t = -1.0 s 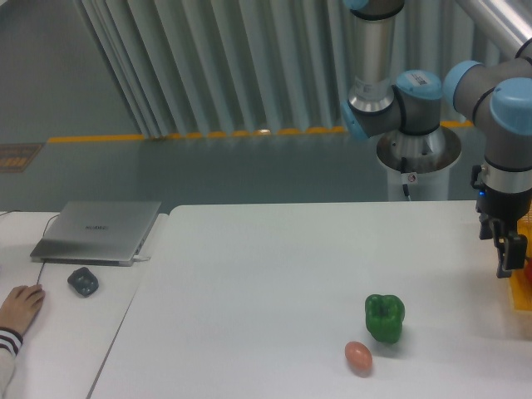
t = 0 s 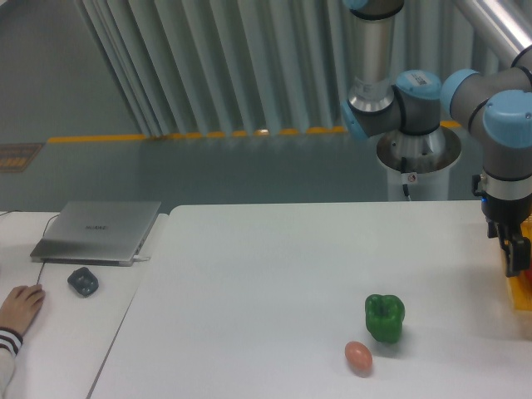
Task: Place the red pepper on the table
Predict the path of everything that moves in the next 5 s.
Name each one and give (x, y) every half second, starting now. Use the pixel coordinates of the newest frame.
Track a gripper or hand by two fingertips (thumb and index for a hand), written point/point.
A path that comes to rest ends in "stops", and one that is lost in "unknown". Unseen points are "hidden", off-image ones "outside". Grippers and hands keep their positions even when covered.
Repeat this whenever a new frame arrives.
red pepper: (530, 273) (530, 273) (530, 273) (530, 273) (530, 273) (530, 273) (530, 273) (530, 271) (530, 262) (516, 263) (471, 282)
human hand: (10, 294)/(22, 286) (7, 295)/(18, 286) (3, 293)/(12, 284) (3, 294)/(12, 284) (3, 294)/(12, 284) (1, 297)/(8, 287) (0, 292)/(4, 280) outside outside outside outside
gripper: (511, 273)/(493, 237) outside/(525, 238) outside outside outside outside outside outside outside (530, 268)/(530, 243) (480, 289)/(466, 266)

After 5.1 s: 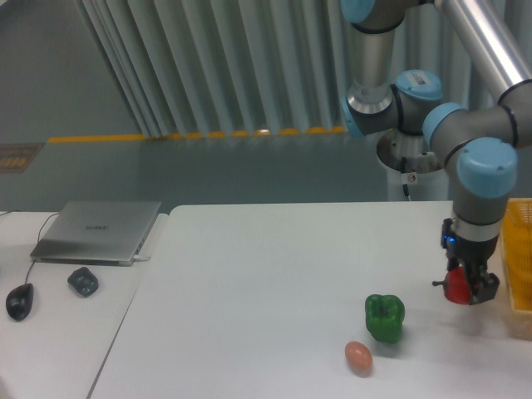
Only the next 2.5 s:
red pepper: (461, 287) (438, 305) (439, 315) (441, 307) stops
gripper: (469, 299)/(453, 276) (447, 314)/(429, 292) (451, 317)/(426, 284) (451, 312)/(425, 279) (444, 294)/(420, 261) (436, 276)/(418, 241)

